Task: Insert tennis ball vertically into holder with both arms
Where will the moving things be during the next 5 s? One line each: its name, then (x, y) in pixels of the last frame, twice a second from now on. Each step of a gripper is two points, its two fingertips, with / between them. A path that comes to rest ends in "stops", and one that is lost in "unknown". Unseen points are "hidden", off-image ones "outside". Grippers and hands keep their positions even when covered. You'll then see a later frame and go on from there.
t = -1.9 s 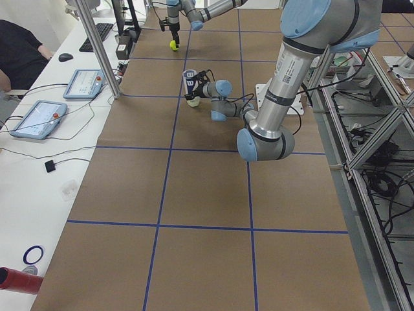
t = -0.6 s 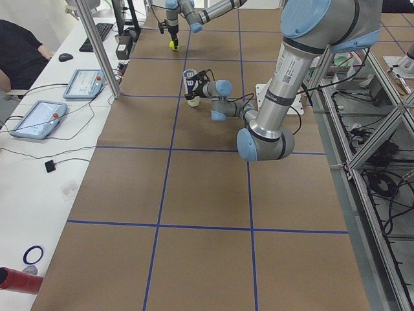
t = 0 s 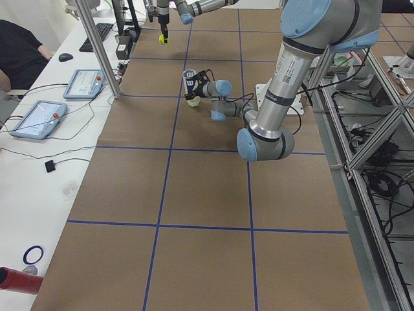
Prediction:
yellow tennis ball: (164, 40) (168, 43) (172, 47) (179, 53) (187, 62) hidden hidden hidden hidden (193, 95) (193, 95)
robot's left gripper: (186, 96)/(196, 89) (186, 95)/(197, 88) (186, 94)/(197, 87) (186, 94)/(197, 87) (186, 95)/(197, 88) (186, 95)/(197, 88) (186, 95)/(196, 88) (186, 95)/(197, 88) (186, 97)/(197, 90) (189, 101)/(200, 94) (194, 108)/(205, 101)
robot's right gripper: (164, 43)/(163, 39) (162, 46)/(162, 43) (169, 49)/(170, 47) (182, 59)/(183, 57) (188, 67)/(188, 64) (190, 70)/(190, 66) (190, 70)/(192, 65) (191, 69)/(192, 64) (191, 68)/(192, 63) (193, 66)/(194, 61) (193, 64)/(194, 59)

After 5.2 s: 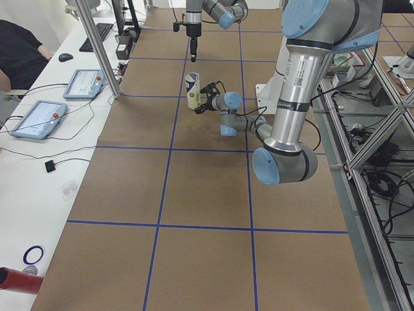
robot's left gripper: (197, 110)/(209, 102) (198, 116)/(210, 107) (173, 137)/(187, 125) (152, 178)/(167, 165) (154, 198)/(166, 180) (153, 221)/(166, 200) (162, 236)/(175, 214) (166, 221)/(177, 199) stops
robot's right gripper: (192, 62)/(193, 58) (191, 52)/(193, 49) (188, 40)/(188, 36) (189, 29)/(187, 25) (194, 18)/(192, 13) (197, 15)/(195, 10) (200, 14)/(200, 9) (203, 11)/(203, 6) (204, 8)/(205, 4) stops

